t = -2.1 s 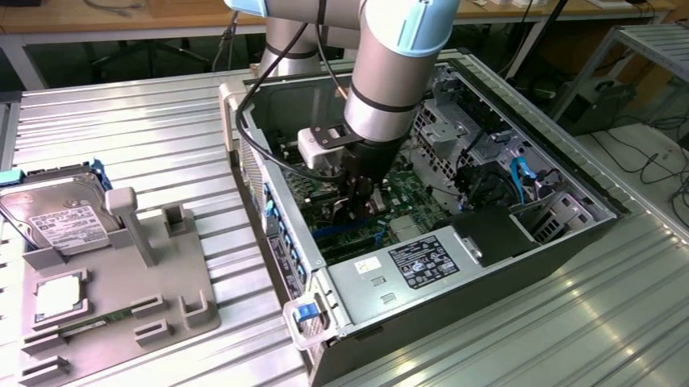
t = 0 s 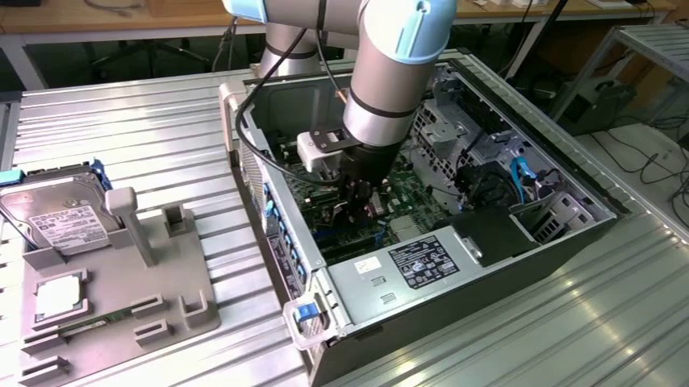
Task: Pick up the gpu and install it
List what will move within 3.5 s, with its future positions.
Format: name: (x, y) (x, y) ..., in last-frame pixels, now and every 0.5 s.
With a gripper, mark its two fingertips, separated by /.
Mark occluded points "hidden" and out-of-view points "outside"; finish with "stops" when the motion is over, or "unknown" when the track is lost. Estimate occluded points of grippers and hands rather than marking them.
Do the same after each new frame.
gripper: (344, 214)/(349, 223) (343, 215)/(348, 224) (342, 217)/(347, 226) (342, 217)/(347, 226) (341, 216)/(347, 226) (342, 211)/(349, 224) (344, 202)/(351, 215) (347, 191)/(354, 205)

